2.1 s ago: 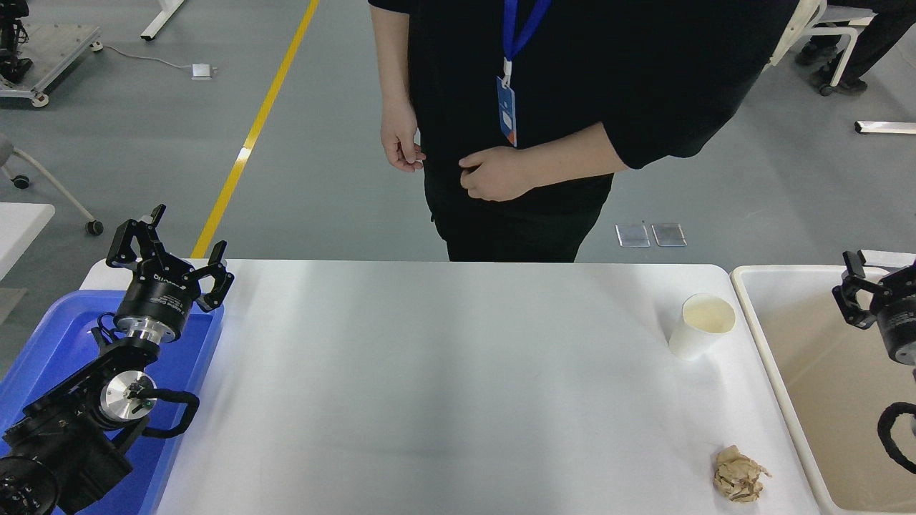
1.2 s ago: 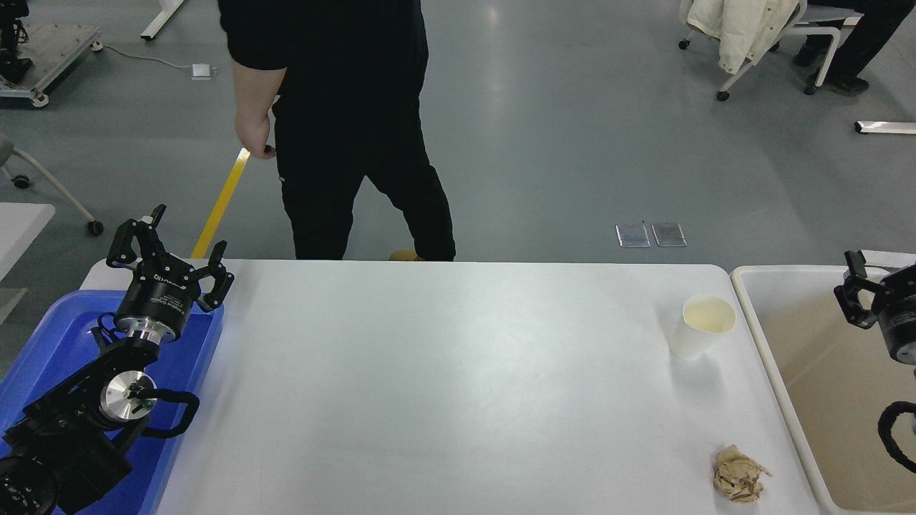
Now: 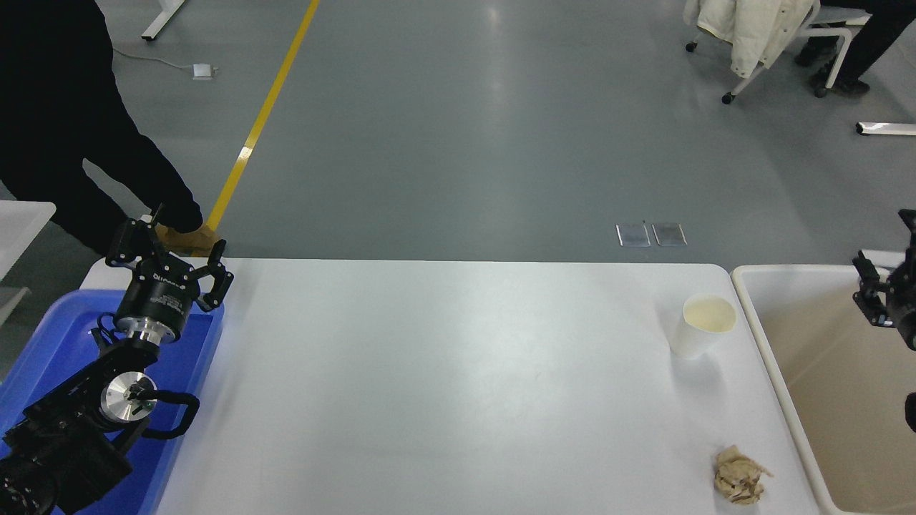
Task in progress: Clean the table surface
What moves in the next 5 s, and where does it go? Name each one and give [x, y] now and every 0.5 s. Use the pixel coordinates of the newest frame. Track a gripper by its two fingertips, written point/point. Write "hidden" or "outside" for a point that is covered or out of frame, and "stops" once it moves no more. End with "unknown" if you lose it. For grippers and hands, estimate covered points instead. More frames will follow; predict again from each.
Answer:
white paper cup: [703, 326] [703, 326] [703, 326] [703, 326] [703, 326] [703, 326] [700, 327] [692, 329] [691, 304] [736, 203] [824, 156]
robot's right gripper: [891, 201]/[860, 249] [809, 192]/[834, 228] [741, 243]/[785, 249] [714, 309]/[759, 297] [704, 316]/[748, 302] [700, 322]/[740, 309] [708, 327]/[718, 324] [713, 329]/[713, 329] [709, 305]/[709, 305] [749, 212]/[749, 212] [840, 153]/[840, 153]

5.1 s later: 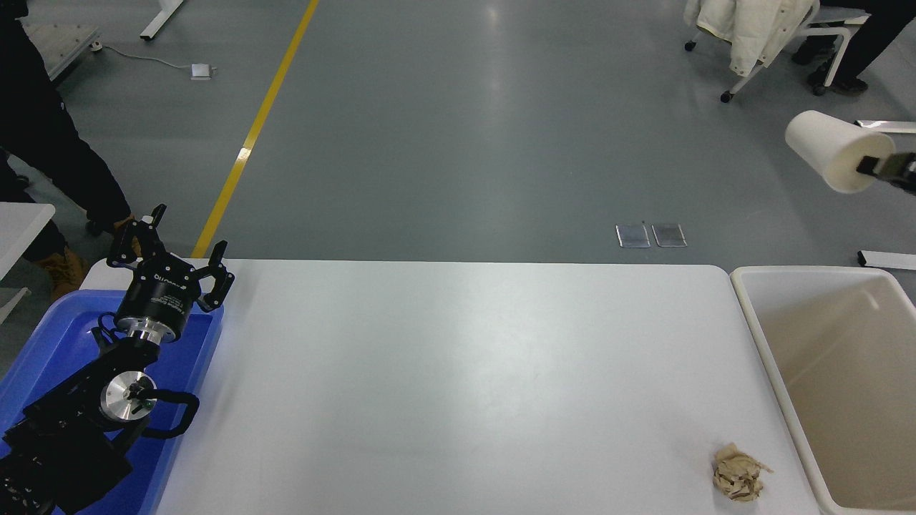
white paper cup: [839, 150] [893, 222] [911, 299] [881, 356] hidden hidden hidden hidden hidden hidden hidden
robot's right gripper: [854, 162]/[854, 162] outside outside [895, 378]/[895, 378] [864, 376]/[908, 420] [896, 286]/outside outside/[914, 134] outside/[863, 111] [879, 114]/[815, 165] [859, 150]/[796, 196] [894, 150]/[840, 203]

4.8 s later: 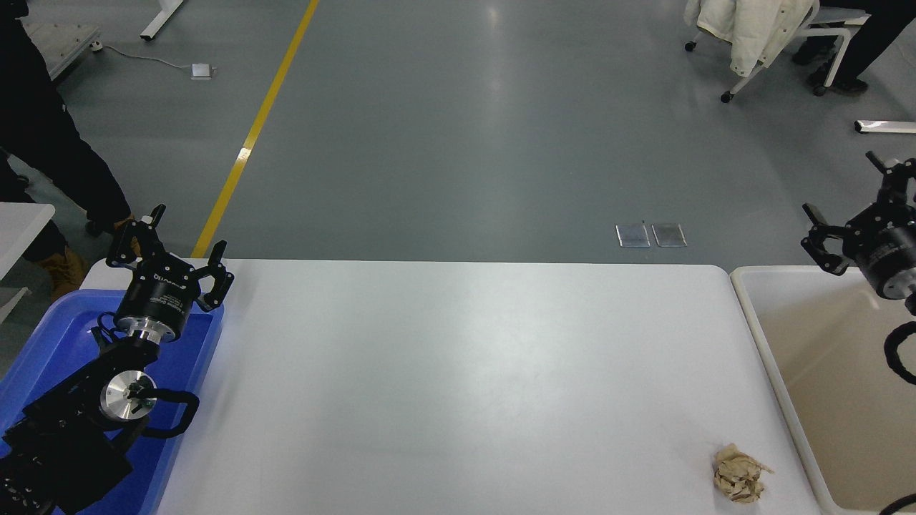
robot's right gripper: [878, 150]/[815, 197] [874, 155]/[847, 213] [852, 188]/[888, 229] [759, 315]/[812, 317] [751, 430]/[796, 407] [738, 463]/[779, 437] [728, 488]/[768, 461] [722, 488]/[763, 462] [713, 493]/[754, 468] [712, 487]/[750, 464] [734, 489]/[734, 489]

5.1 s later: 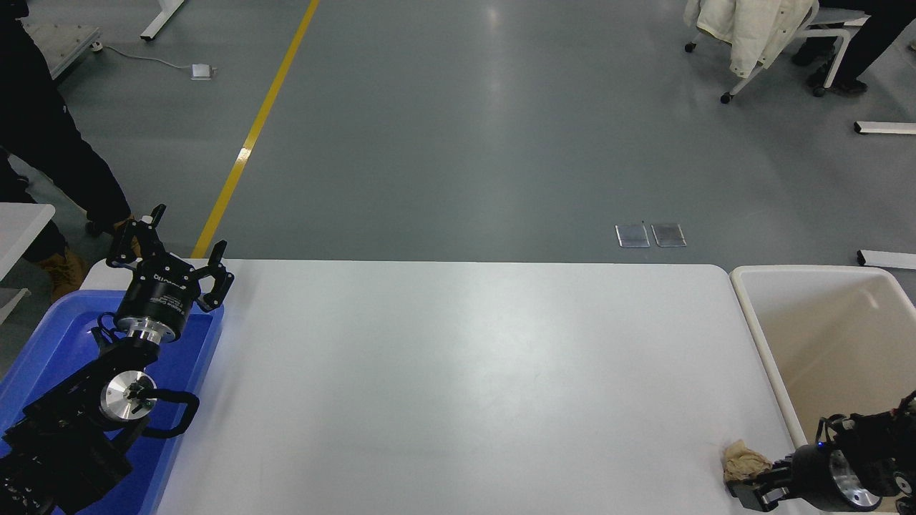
crumpled brown paper ball: [746, 469] [744, 442] [718, 352] [744, 205] [848, 152] [912, 217] [913, 313] [881, 387] [880, 393] hidden hidden
robot's right gripper: [736, 489]/[736, 489] [733, 459]/[733, 459] [697, 363]/[697, 363] [703, 202]/[703, 202] [857, 114]/[857, 114] outside outside [862, 385]/[862, 385] [844, 368]/[883, 416] [843, 357]/[878, 406] [852, 288]/[862, 340]

